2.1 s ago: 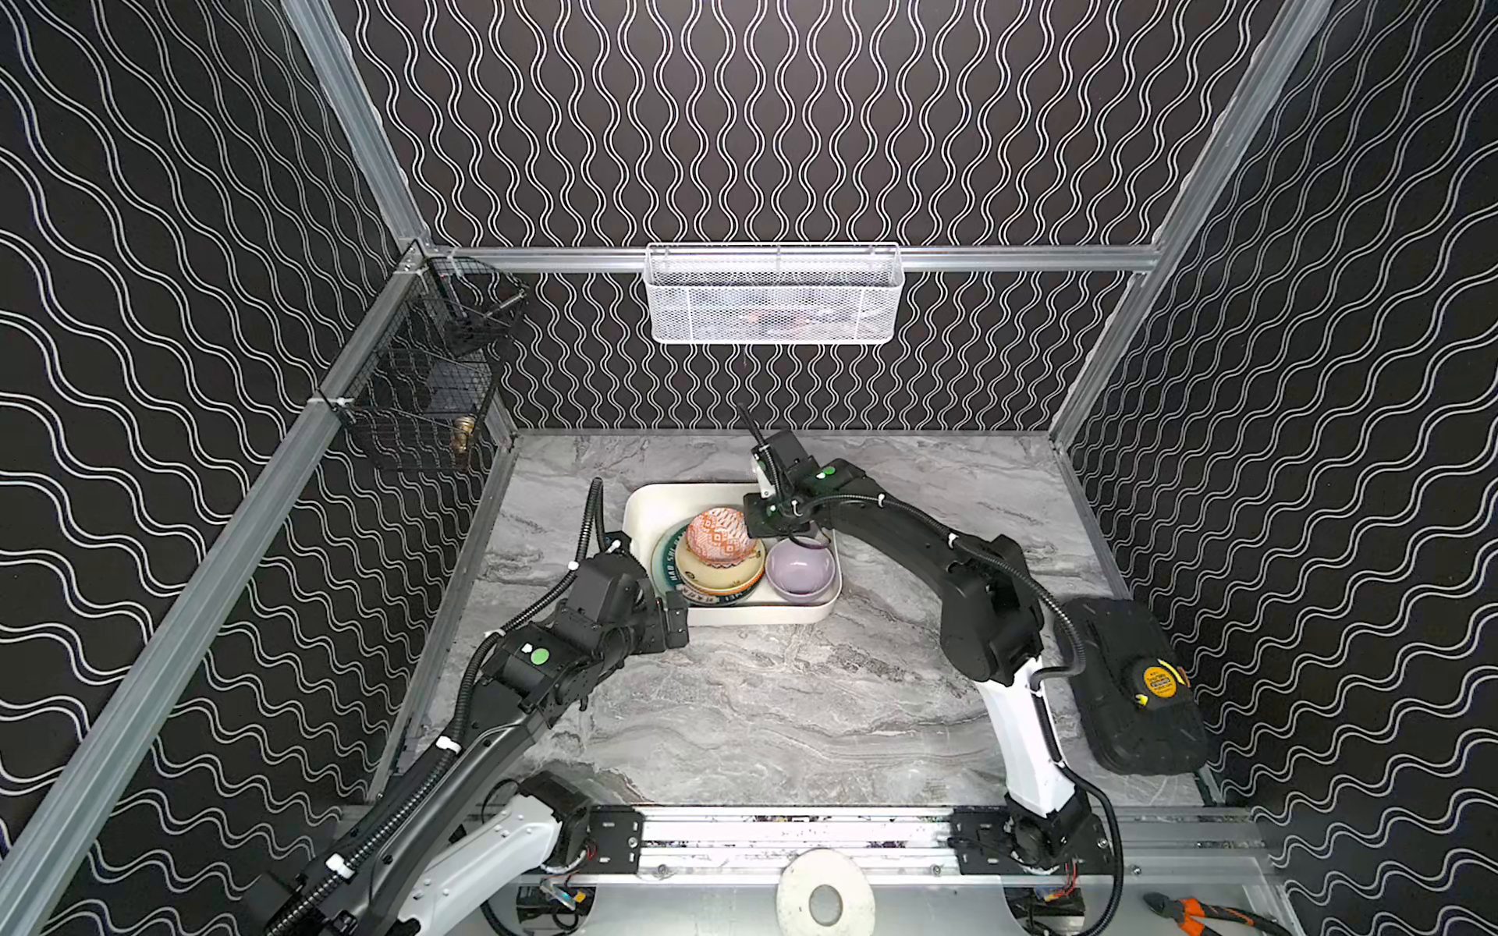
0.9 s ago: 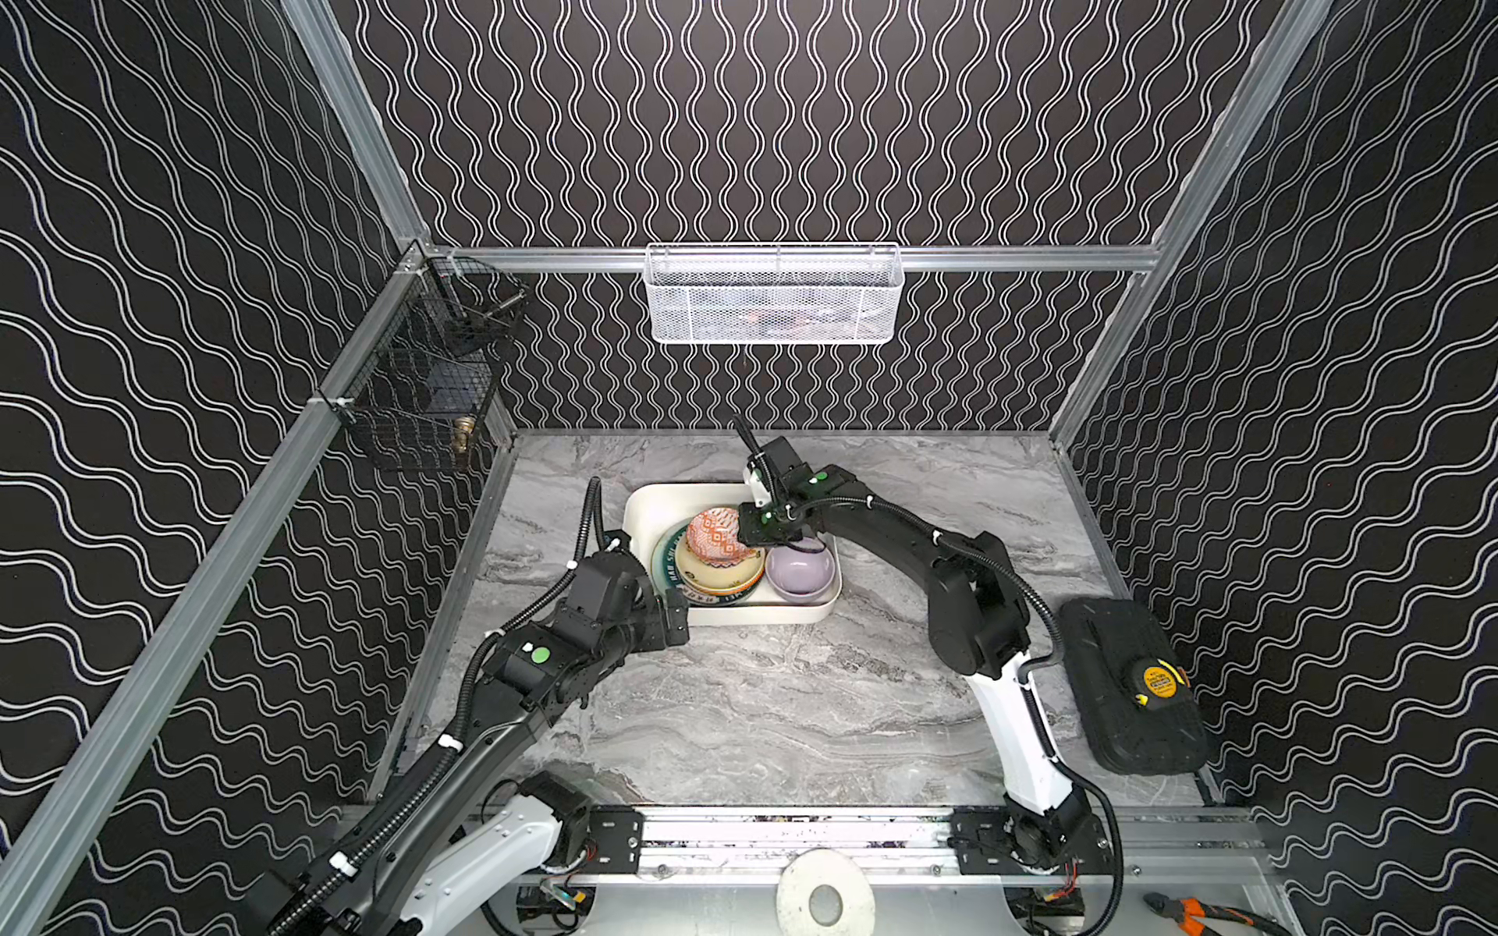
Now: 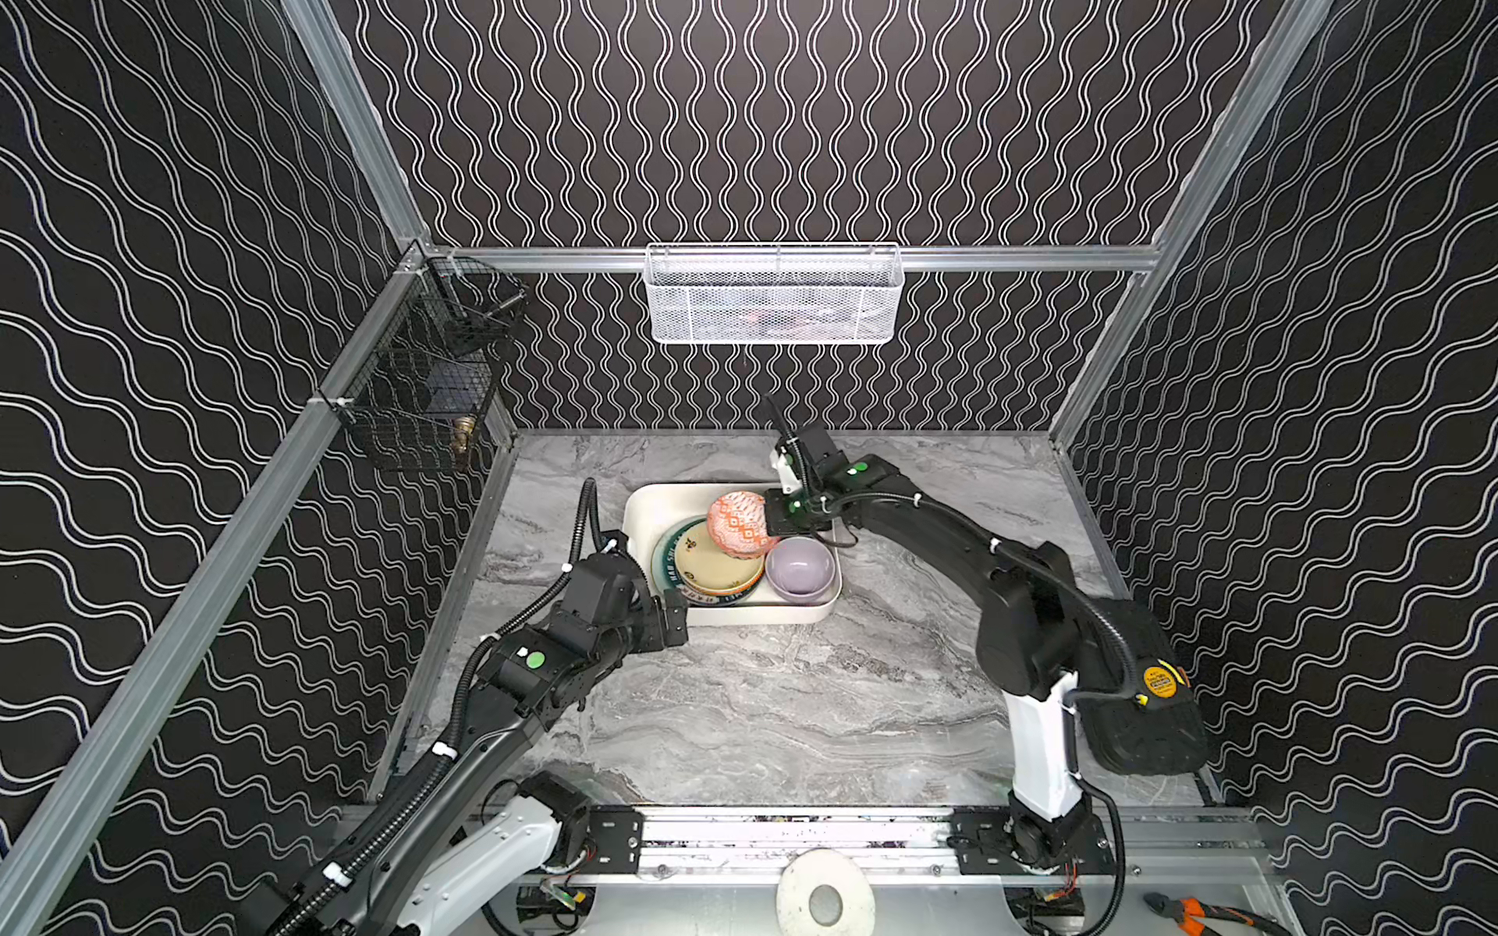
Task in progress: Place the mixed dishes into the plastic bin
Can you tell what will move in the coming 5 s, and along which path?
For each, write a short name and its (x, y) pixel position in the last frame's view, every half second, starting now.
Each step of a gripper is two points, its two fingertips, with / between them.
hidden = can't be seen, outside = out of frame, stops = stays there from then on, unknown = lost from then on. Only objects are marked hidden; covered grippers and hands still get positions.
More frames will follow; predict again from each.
orange patterned bowl: (742, 522) (791, 551) stops
robot's right gripper: (768, 522)/(770, 521) (830, 555)/(832, 555) (829, 557)/(832, 557) (818, 550)/(832, 549) (836, 549)/(844, 548) (834, 550)/(841, 550) (832, 555)/(838, 554) (829, 553)/(834, 553) (826, 556)/(830, 556) (817, 535)/(870, 530) (957, 546)/(1015, 565)

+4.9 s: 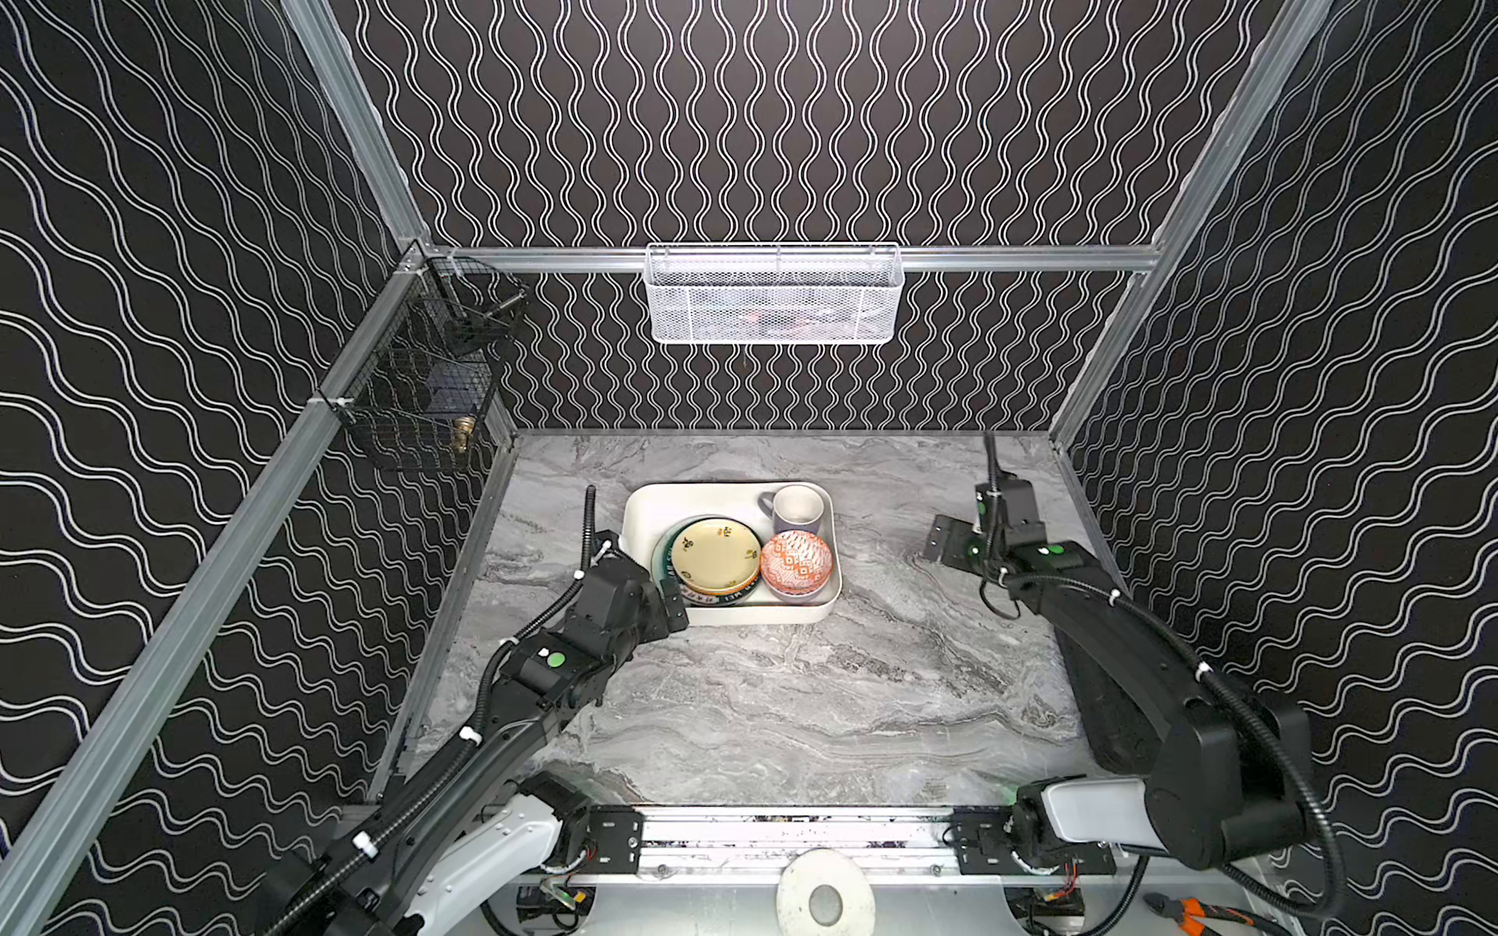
orange patterned bowl: (796, 559) (796, 559) (796, 559) (796, 559) (813, 555) (838, 548) (852, 543) stops
white plastic bin: (733, 552) (733, 552) (733, 552) (733, 552) (748, 548) (772, 542) (786, 538) stops
yellow plate: (716, 557) (716, 557) (716, 557) (716, 557) (732, 553) (756, 545) (770, 541) stops
teal green plate: (707, 562) (707, 562) (707, 562) (707, 562) (722, 557) (747, 550) (761, 545) stops
lavender bowl: (801, 569) (801, 569) (801, 569) (801, 569) (816, 563) (840, 555) (854, 550) stops
pale lavender mug: (796, 508) (796, 508) (796, 508) (796, 508) (810, 504) (832, 497) (845, 494) stops
robot's left gripper: (619, 603)/(678, 589) (606, 589)/(666, 569) (576, 578)/(621, 554) (599, 566)/(630, 550) (629, 551)/(645, 545) (672, 552)/(687, 547) (632, 546)/(687, 535) (585, 546)/(642, 541) (575, 569)/(631, 563) (587, 568)/(642, 568) (593, 563)/(648, 564)
robot's right gripper: (929, 537)/(986, 550) (958, 547)/(1012, 570) (924, 534)/(977, 552) (917, 538)/(970, 555) (913, 540)/(966, 556) (913, 541)/(966, 556) (930, 541)/(985, 558) (967, 539)/(1026, 550) (972, 556)/(1030, 564) stops

